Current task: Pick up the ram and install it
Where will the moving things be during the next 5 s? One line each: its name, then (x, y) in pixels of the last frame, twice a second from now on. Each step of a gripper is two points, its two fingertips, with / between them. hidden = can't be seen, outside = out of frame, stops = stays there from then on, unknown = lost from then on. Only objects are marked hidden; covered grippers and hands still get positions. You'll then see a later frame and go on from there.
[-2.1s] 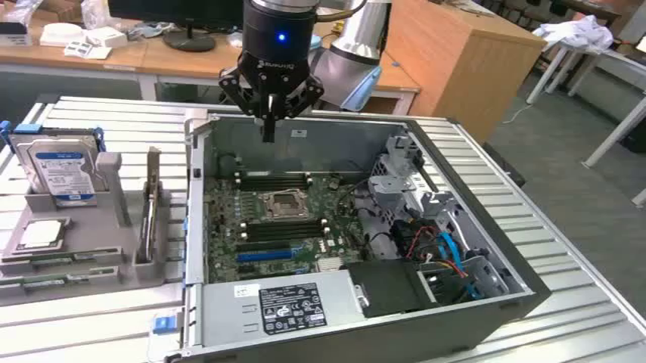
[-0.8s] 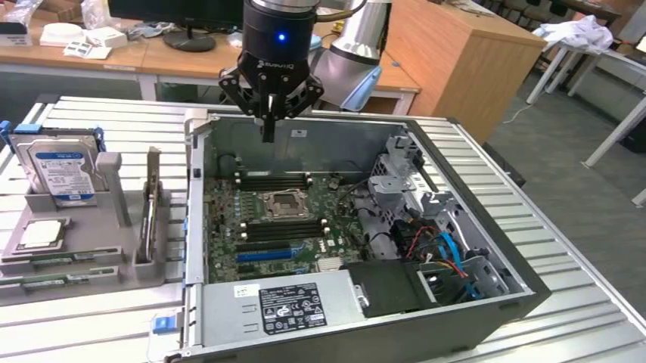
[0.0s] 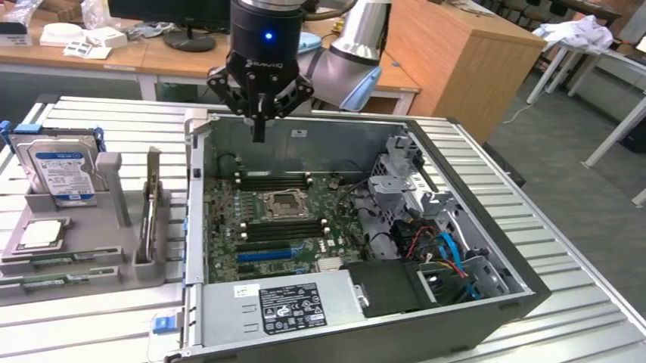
black two-finger gripper: (255, 141)/(261, 141) (247, 141)/(253, 141) (238, 141)/(244, 141) (228, 141)/(234, 141) (219, 141)/(225, 141) (212, 141)/(218, 141) (204, 141)/(210, 141) (196, 141)/(202, 141) (187, 141)/(193, 141) (178, 142)/(184, 142) (169, 142)/(176, 142)

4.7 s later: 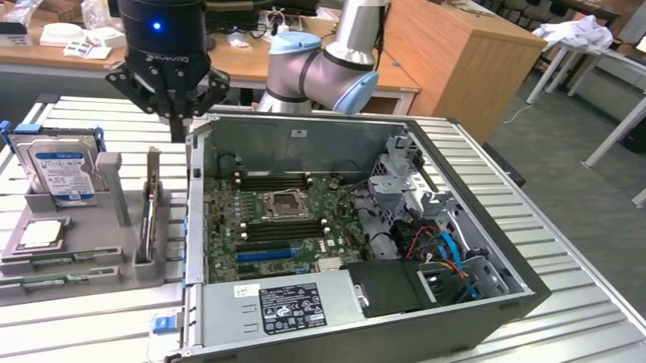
black two-finger gripper: (175, 142)/(182, 142) (166, 142)/(172, 142) (156, 142)/(162, 142) (144, 142)/(150, 142) (133, 142)/(139, 142) (120, 142)/(126, 142) (105, 143)/(111, 143) (90, 143)/(96, 143) (74, 144)/(80, 144) (61, 144)/(67, 144) (49, 144)/(55, 144)

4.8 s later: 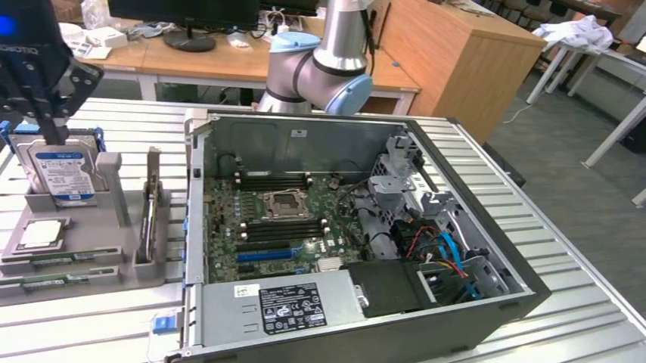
black two-finger gripper: (53, 144)/(60, 144) (41, 145)/(48, 145) (32, 145)/(38, 145) (30, 146)/(36, 146) (29, 147)/(35, 147) (27, 151)/(33, 151) stops

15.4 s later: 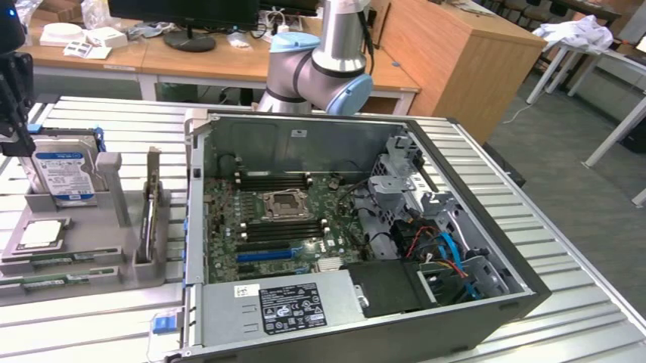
black two-finger gripper: (18, 155)/(21, 151) (18, 155)/(21, 151) (18, 155)/(21, 151) (18, 155)/(21, 151) (17, 157)/(22, 150) (15, 160)/(25, 148) (16, 163)/(27, 150) (18, 167)/(29, 154) (21, 173)/(32, 160) (24, 179)/(35, 165) (26, 183)/(36, 168)

